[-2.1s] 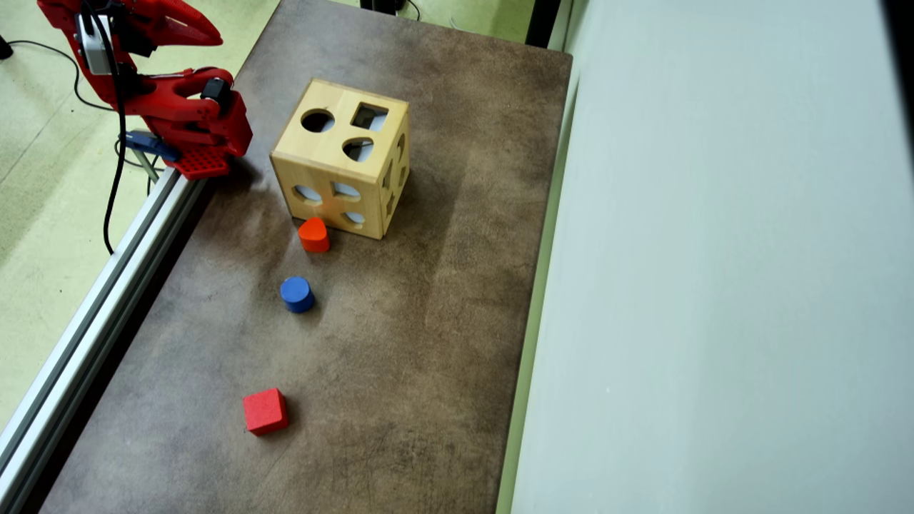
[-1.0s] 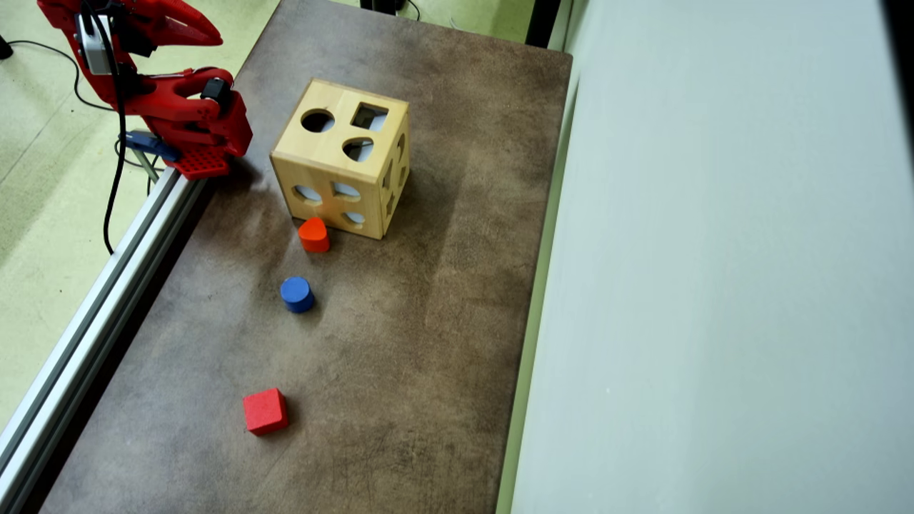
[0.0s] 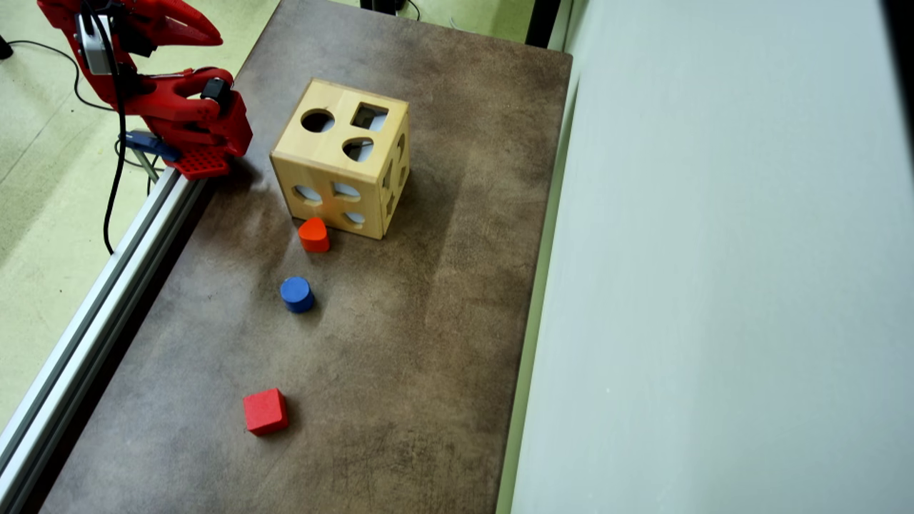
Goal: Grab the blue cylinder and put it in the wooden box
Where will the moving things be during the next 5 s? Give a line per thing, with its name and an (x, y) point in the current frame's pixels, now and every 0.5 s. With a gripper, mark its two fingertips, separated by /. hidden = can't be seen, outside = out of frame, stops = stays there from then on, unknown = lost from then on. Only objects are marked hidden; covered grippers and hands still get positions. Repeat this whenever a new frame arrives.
gripper: (229, 39)/(229, 39) (229, 39)/(229, 39) (246, 27)/(242, 35) (265, 97)/(258, 99) (259, 189)/(242, 181) (251, 217)/(235, 205) (268, 261)/(247, 245) (274, 275)/(252, 258) (282, 283)/(258, 269) (287, 281)/(262, 269) (292, 291)/(267, 279)

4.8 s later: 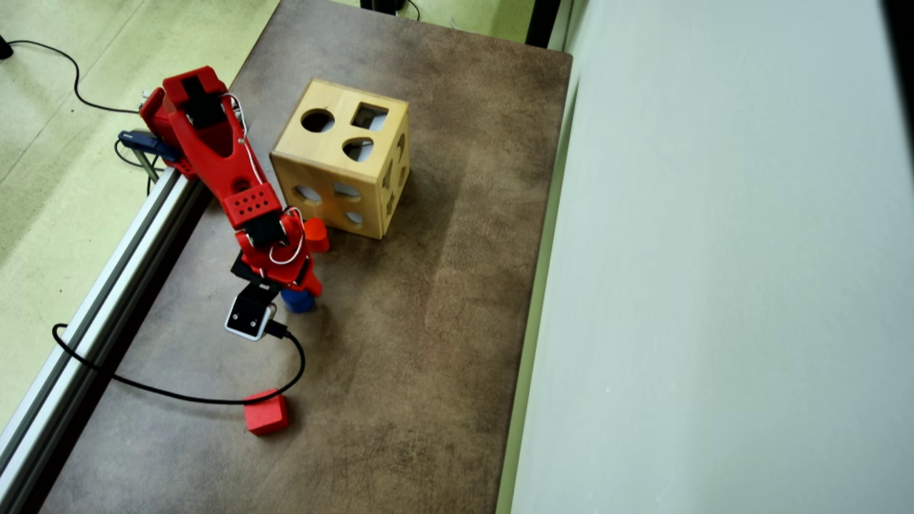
blue cylinder: (297, 294) (299, 296) (300, 297) (302, 288) (301, 258) (311, 166) (323, 90) (305, 97) stops
gripper: (287, 282)/(263, 269) (292, 291)/(268, 279) (292, 292)/(274, 283) (292, 291)/(274, 282) (295, 256)/(276, 248) (306, 168)/(285, 167) (316, 93)/(297, 97) (296, 101)/(277, 101) (299, 88)/(279, 91) (296, 94)/(276, 95) (297, 97)/(277, 98)

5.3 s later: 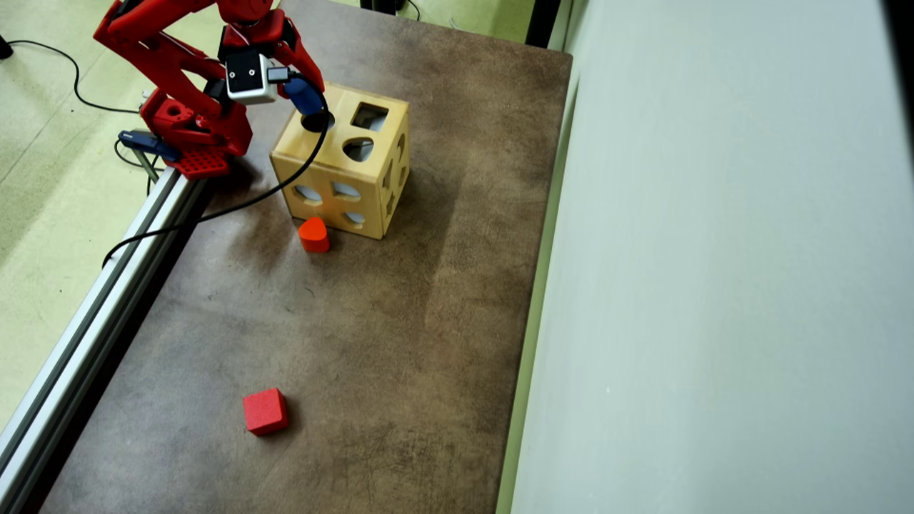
blue cylinder: (306, 96) (310, 108) (317, 115) (318, 114) (316, 113) hidden hidden hidden hidden hidden hidden
gripper: (297, 95)/(276, 97) (299, 106)/(278, 105) (310, 116)/(289, 114) (311, 111)/(291, 110) (305, 108)/(284, 107) (302, 110)/(267, 106) (300, 82)/(264, 90) outside/(211, 37) (203, 11)/(210, 48) (231, 38)/(227, 66) (229, 37)/(229, 38)

